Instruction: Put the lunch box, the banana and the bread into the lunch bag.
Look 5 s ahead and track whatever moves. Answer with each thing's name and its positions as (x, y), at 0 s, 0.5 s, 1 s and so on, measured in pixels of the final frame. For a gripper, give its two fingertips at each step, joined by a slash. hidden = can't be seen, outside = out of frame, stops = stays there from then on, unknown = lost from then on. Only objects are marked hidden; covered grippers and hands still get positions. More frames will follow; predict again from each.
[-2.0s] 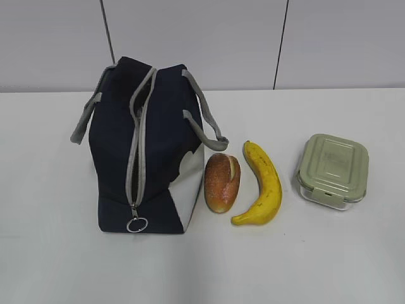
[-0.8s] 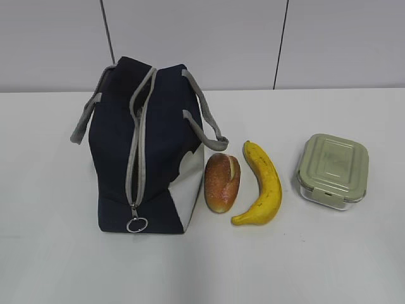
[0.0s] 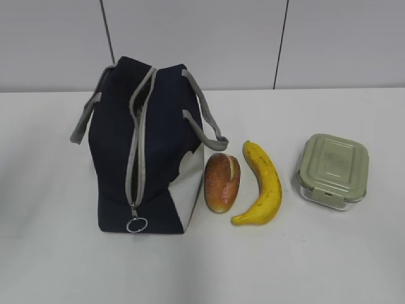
robot's left gripper: outside (38, 61)/(65, 54) (87, 75)/(114, 69) (101, 94)/(122, 89) (112, 92)/(112, 92) (113, 92)/(113, 92) (113, 94)/(113, 94) stops
robot's right gripper: outside outside outside outside outside outside outside (371, 195)/outside (376, 158)/outside (361, 167)/(388, 184) (347, 164)/(372, 183)

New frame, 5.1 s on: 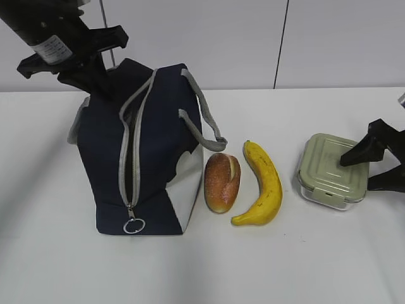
navy lunch bag: (142, 148) (142, 149) (142, 149) (142, 148) (152, 144) (157, 141) (159, 142) stops
green-lidded lunch box: (332, 172) (329, 170) (324, 168) (318, 163) (312, 89) (239, 40) (200, 76) (189, 108) (175, 127) (168, 141) (164, 147)
brown bread roll: (222, 182) (222, 182) (222, 182) (222, 182) (224, 182) (225, 182) (229, 182) stops
robot's left gripper: (112, 96)/(112, 96) (111, 98)/(111, 98) (111, 98)/(111, 98) (111, 98)/(111, 98) (135, 86)/(135, 86) (139, 83)/(139, 83) stops
robot's right gripper: (343, 167)/(366, 186) (335, 169)/(357, 188) (332, 168)/(348, 185) (331, 165)/(344, 180) (326, 94)/(333, 110) (241, 32)/(247, 52) (214, 78)/(224, 93) (204, 106)/(216, 118) (185, 125)/(199, 137) (172, 140)/(186, 152) (170, 146)/(187, 159)

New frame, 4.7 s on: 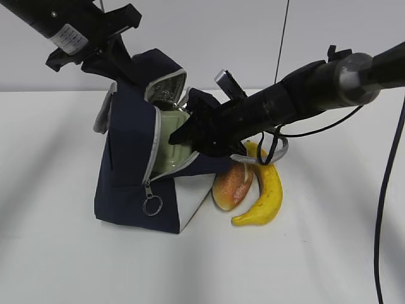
green-lidded lunch box: (166, 144) (163, 149) (159, 155) (156, 158) stops
yellow banana: (263, 185) (263, 185) (263, 185) (263, 185) (263, 185) (263, 185) (263, 185) (276, 180) (289, 143) (226, 75) (178, 97)
brown bread roll: (232, 181) (232, 182) (226, 182) stops
robot's left gripper: (139, 81)/(139, 81) (139, 81)/(139, 81) (137, 85)/(137, 85) (134, 88)/(134, 88) stops
robot's right gripper: (171, 146)/(185, 157) (167, 145)/(186, 160) (160, 128)/(179, 144) (196, 117)/(220, 126) (263, 149)/(292, 146) (269, 169)/(297, 164) (254, 182)/(280, 178) (255, 184)/(271, 182) (298, 142)/(315, 137) (212, 61)/(227, 69) (164, 104)/(178, 113)

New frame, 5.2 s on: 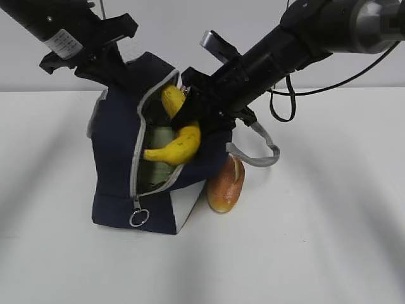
yellow banana: (178, 128) (171, 138) (163, 147) (155, 157) (155, 157) (154, 157) stops
brown bread roll: (225, 182) (225, 182) (224, 182) (224, 182) (224, 182) (223, 183) (223, 183) (226, 186) (237, 189) (285, 168) (206, 78)
robot's right gripper: (176, 127)/(190, 133) (170, 127)/(186, 132) (157, 122)/(185, 134) (192, 100)/(220, 103) (223, 171)/(253, 170) (223, 194)/(254, 196) (214, 183)/(249, 188) (205, 178)/(234, 182) (225, 188)/(247, 187) (275, 168)/(299, 161) (188, 65)/(212, 76)

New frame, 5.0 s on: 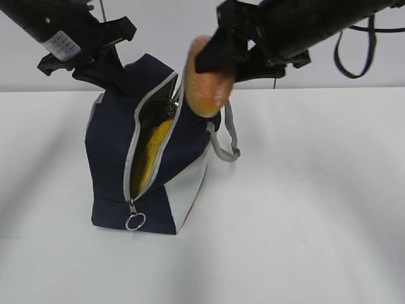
navy lunch bag: (151, 144) (151, 144) (153, 144) (153, 144) (153, 144) (158, 142) (168, 138) (212, 128) (222, 130) (223, 133) (223, 134)
yellow banana: (151, 158) (151, 158) (151, 161) (150, 162) (150, 162) (158, 159) (171, 155) (216, 140) hidden hidden hidden
brown bread roll: (209, 77) (170, 94) (166, 115) (163, 120) (169, 122) (178, 122) (188, 121) (223, 108) (229, 112) hidden hidden
robot's left gripper: (130, 91)/(130, 91) (130, 91)/(130, 91) (130, 92)/(130, 92) (130, 92)/(130, 92) (130, 91)/(130, 91) (130, 91)/(130, 91) (145, 84)/(145, 84) (200, 77)/(200, 77) (201, 82)/(201, 82) (183, 74)/(205, 67) (175, 53)/(196, 50)
robot's right gripper: (196, 69)/(220, 77) (162, 86)/(181, 100) (153, 101)/(180, 120) (155, 94)/(185, 107) (200, 106)/(229, 107) (203, 125)/(222, 126) (212, 112)/(213, 112) (254, 85)/(254, 85) (251, 92)/(253, 92) (242, 67)/(264, 64) (254, 96)/(275, 93)

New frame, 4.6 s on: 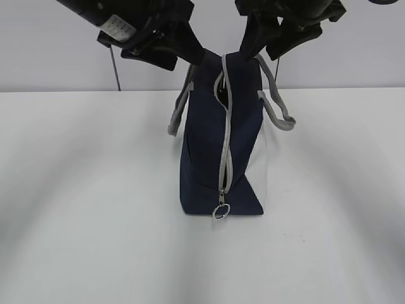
robot's left gripper: (181, 64)/(202, 59) (173, 63)/(193, 61) (161, 97)/(176, 101) (162, 94)/(177, 98) (162, 94)/(177, 98) (162, 95)/(177, 98) (162, 97)/(177, 100) stops
robot's right gripper: (245, 57)/(267, 56) (260, 117)/(281, 110) (264, 235)/(276, 214) (254, 253)/(264, 230) (221, 255)/(230, 232) (213, 238)/(222, 216) (215, 237)/(224, 215) (213, 235)/(222, 214) (203, 233)/(212, 212) (207, 225)/(212, 212) (210, 221)/(212, 217)

